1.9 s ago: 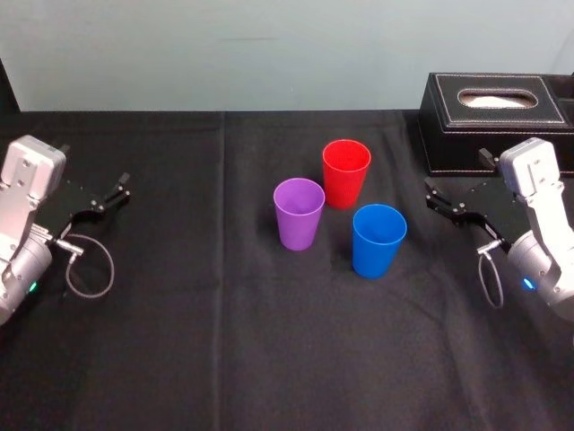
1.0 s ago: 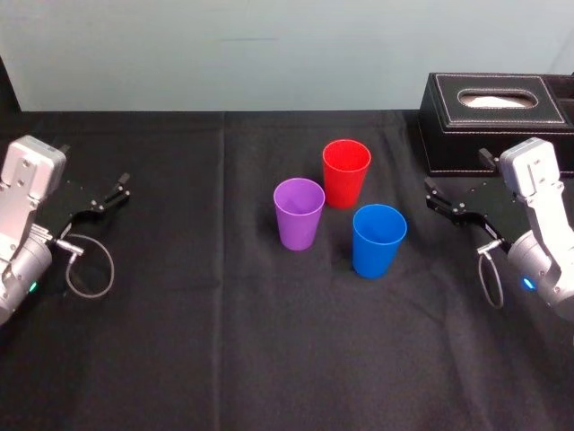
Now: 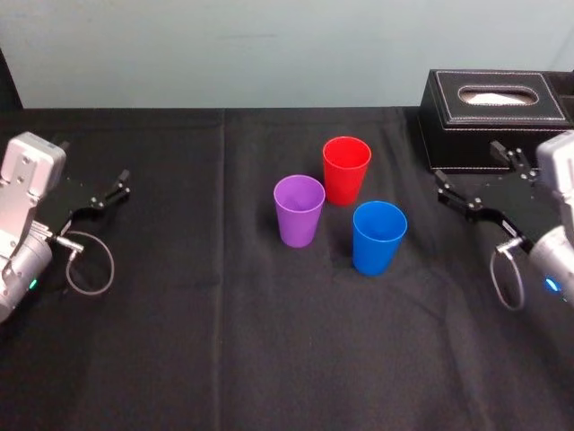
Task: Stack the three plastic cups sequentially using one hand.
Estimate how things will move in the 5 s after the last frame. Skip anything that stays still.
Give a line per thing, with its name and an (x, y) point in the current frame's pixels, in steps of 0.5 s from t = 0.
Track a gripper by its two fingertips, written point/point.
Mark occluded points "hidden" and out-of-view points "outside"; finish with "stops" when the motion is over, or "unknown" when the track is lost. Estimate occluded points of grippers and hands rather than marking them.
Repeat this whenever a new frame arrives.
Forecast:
blue plastic cup: (378, 240) (378, 240) (378, 240) (378, 240) (377, 240) (377, 240) (377, 236) (377, 203) (370, 155) (359, 128) (352, 122)
robot's right gripper: (439, 171)/(491, 146) (438, 235)/(485, 205) (395, 263)/(438, 229) (368, 244)/(411, 214) (349, 236)/(391, 207) (345, 233)/(387, 205) (349, 228)/(382, 207) (348, 197)/(380, 174) (341, 138)/(374, 117) (330, 105)/(363, 86) (325, 109)/(357, 91)

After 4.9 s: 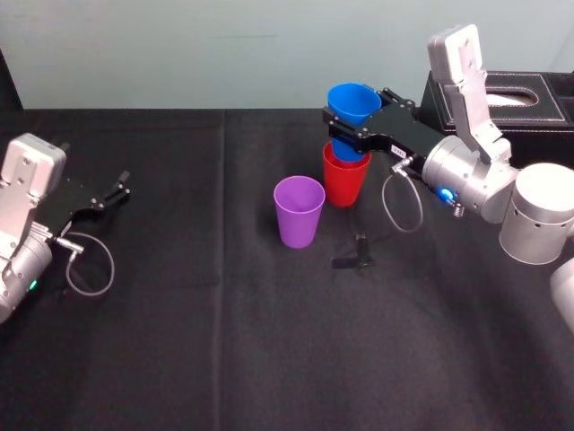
blue plastic cup: (352, 121) (348, 125) (345, 137) (346, 145) (347, 152) (347, 157) (347, 162) stops
robot's right gripper: (325, 108)/(358, 90) (321, 111)/(354, 94) (319, 125)/(350, 108) (320, 136)/(350, 119) (323, 142)/(354, 125) (323, 143)/(355, 125) (319, 145)/(360, 123) (329, 141)/(372, 116) (360, 200)/(403, 176) (319, 230)/(360, 203) (293, 221)/(335, 194)

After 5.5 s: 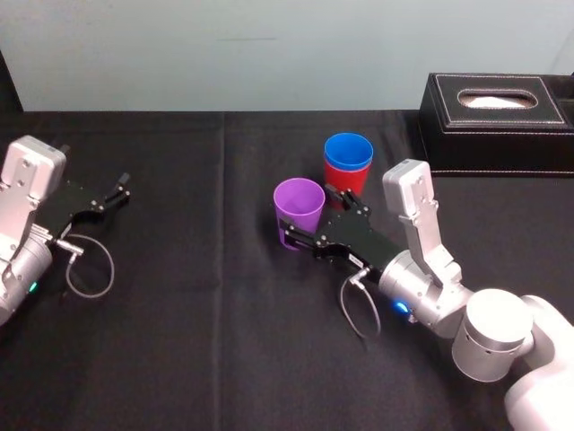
purple plastic cup: (299, 213) (298, 213) (297, 213) (297, 212) (305, 194) (323, 145) (349, 108) (355, 108) (354, 114) (350, 125) (347, 137)
robot's right gripper: (280, 212)/(322, 185) (267, 208)/(310, 181) (267, 205)/(308, 179) (271, 203)/(304, 182) (278, 188)/(310, 167) (298, 127)/(332, 108) (323, 92)/(358, 76) (332, 90)/(367, 75) (329, 96)/(363, 82) (326, 107)/(360, 93) (323, 122)/(356, 108)

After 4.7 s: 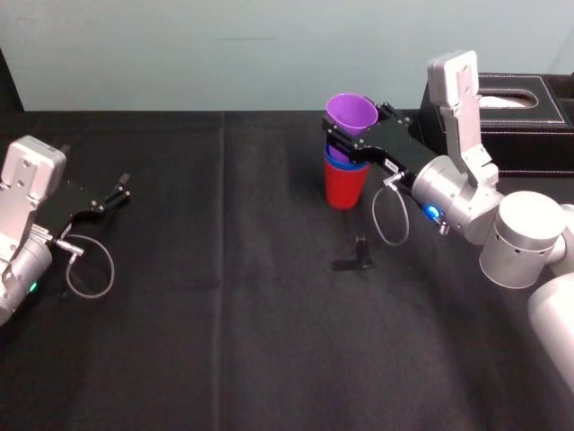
purple plastic cup: (349, 130) (345, 142) (346, 148) (346, 151) (347, 156) stops
robot's right gripper: (326, 115)/(359, 101) (322, 126)/(355, 111) (324, 132)/(356, 118) (324, 135)/(357, 120) (319, 137)/(363, 118) (344, 139)/(390, 122) (378, 163)/(426, 148) (393, 179)/(444, 165) stops

